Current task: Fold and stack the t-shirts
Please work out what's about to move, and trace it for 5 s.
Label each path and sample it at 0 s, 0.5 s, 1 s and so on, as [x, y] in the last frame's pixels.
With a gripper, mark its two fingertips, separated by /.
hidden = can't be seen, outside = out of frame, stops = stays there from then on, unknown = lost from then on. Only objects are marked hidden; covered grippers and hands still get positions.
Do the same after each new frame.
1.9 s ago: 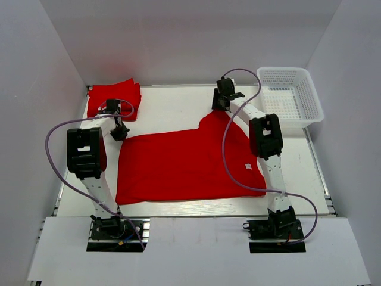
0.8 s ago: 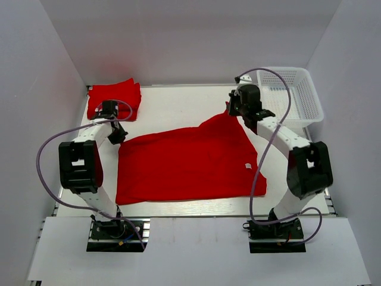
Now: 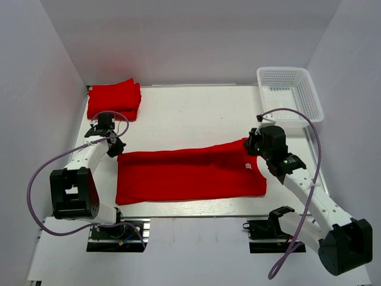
red t-shirt: [192, 173] [192, 174] [192, 175] [192, 175] [192, 175] [189, 170] [187, 160] [191, 151] [198, 156] stops
robot's left gripper: [120, 152]/[120, 152] [118, 159]/[118, 159] [100, 164]/[114, 149] [119, 156]/[134, 144] [130, 166]/[145, 157] [125, 169]/[140, 158] [134, 173]/[151, 166] [152, 184]/[171, 182] [173, 204]/[192, 207] [163, 164]/[184, 165] [146, 142]/[165, 137]
robot's right gripper: [245, 143]/[245, 143] [246, 162]/[246, 162] [237, 176]/[253, 177] [225, 169]/[240, 169] [225, 165]/[241, 166] [225, 158]/[241, 163] [218, 126]/[232, 130] [206, 109]/[219, 112] [201, 108]/[214, 110] [208, 102]/[224, 102] [203, 145]/[219, 144]

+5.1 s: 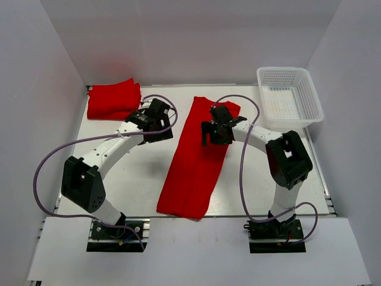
red t-shirt: [199, 157] [199, 157] [199, 142] [202, 130] [202, 130] [202, 130] [202, 131] [202, 135] [201, 138] [202, 133] [202, 126]
robot's left gripper: [146, 141]/[166, 137] [152, 128]/[172, 125] [148, 132]/[168, 130] [152, 139]/[171, 138] [150, 164]/[169, 163] [165, 174]/[182, 175] [171, 175]/[184, 176] [181, 178]/[181, 178] [177, 187]/[177, 187] [185, 169]/[185, 169] [185, 141]/[185, 141]
robot's right gripper: [203, 144]/[220, 143] [200, 140]/[216, 140] [194, 124]/[210, 124] [195, 111]/[208, 107] [205, 121]/[221, 118] [218, 173]/[234, 174] [216, 176]/[229, 178] [220, 181]/[220, 181] [224, 189]/[224, 189] [220, 171]/[220, 171] [223, 143]/[223, 143]

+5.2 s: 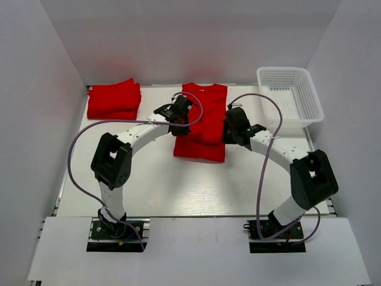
robot's left gripper: [185, 134]/[185, 134] [183, 126]/[183, 126] [185, 124]/[185, 124] [183, 121]/[186, 121] [167, 120]/[185, 119] [150, 134]/[169, 131] [143, 154]/[162, 152] [149, 149]/[167, 148] [165, 145]/[182, 146] [172, 145]/[182, 146] [180, 146]/[180, 146]
robot's right gripper: [224, 138]/[224, 138] [224, 127]/[224, 127] [225, 121]/[225, 121] [225, 121]/[225, 121] [216, 115]/[232, 115] [197, 129]/[210, 126] [181, 116]/[193, 114] [198, 116]/[213, 114] [223, 145]/[240, 145] [222, 152]/[235, 152] [222, 151]/[223, 151]

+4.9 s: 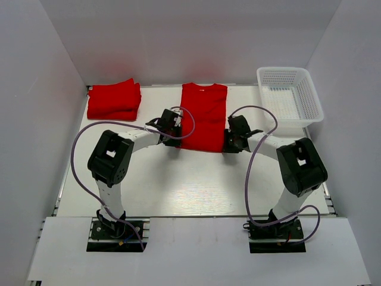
red t-shirt: [202, 119] [202, 126] [197, 141] [196, 138] [194, 133] [193, 131] stops
robot's left gripper: [178, 145]/[181, 146] [178, 153]/[178, 153] [179, 165]/[179, 165] [176, 147]/[176, 147] [170, 127]/[170, 127] [170, 119]/[170, 119] [171, 117]/[171, 117] [172, 119]/[172, 119] [160, 115]/[177, 113] [165, 123]/[181, 124] [175, 126]/[179, 126]
robot's right gripper: [223, 151]/[226, 151] [225, 158]/[225, 158] [227, 170]/[227, 170] [225, 145]/[225, 145] [222, 125]/[222, 125] [222, 115]/[222, 115] [220, 114]/[220, 114] [219, 116]/[219, 116] [211, 109]/[226, 108] [216, 119]/[231, 117] [219, 123]/[235, 121]

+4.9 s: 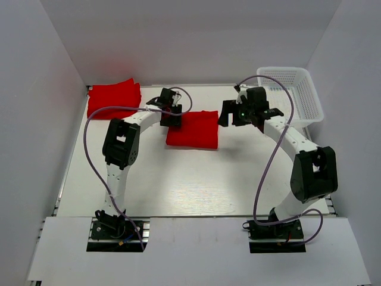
red t-shirt: [193, 130] [189, 128] [173, 110] [156, 94] [147, 90] [137, 85] [129, 86] [121, 87] [116, 92] [114, 95] [114, 95]
robot's left gripper: [171, 126]/[180, 126] [177, 125]/[177, 125] [170, 95]/[170, 95] [153, 80]/[153, 80] [143, 75]/[143, 75] [131, 66]/[131, 66] [122, 65]/[122, 65] [111, 68]/[112, 68] [103, 82]/[103, 82] [81, 81]/[99, 81] [102, 87]/[121, 84]
robot's right gripper: [218, 122]/[233, 120] [227, 129]/[243, 128] [234, 131]/[251, 131] [238, 128]/[256, 130] [238, 129]/[256, 132] [240, 127]/[258, 130] [239, 128]/[257, 131] [237, 126]/[255, 129] [236, 124]/[253, 127] [235, 124]/[252, 126] [237, 127]/[255, 129]

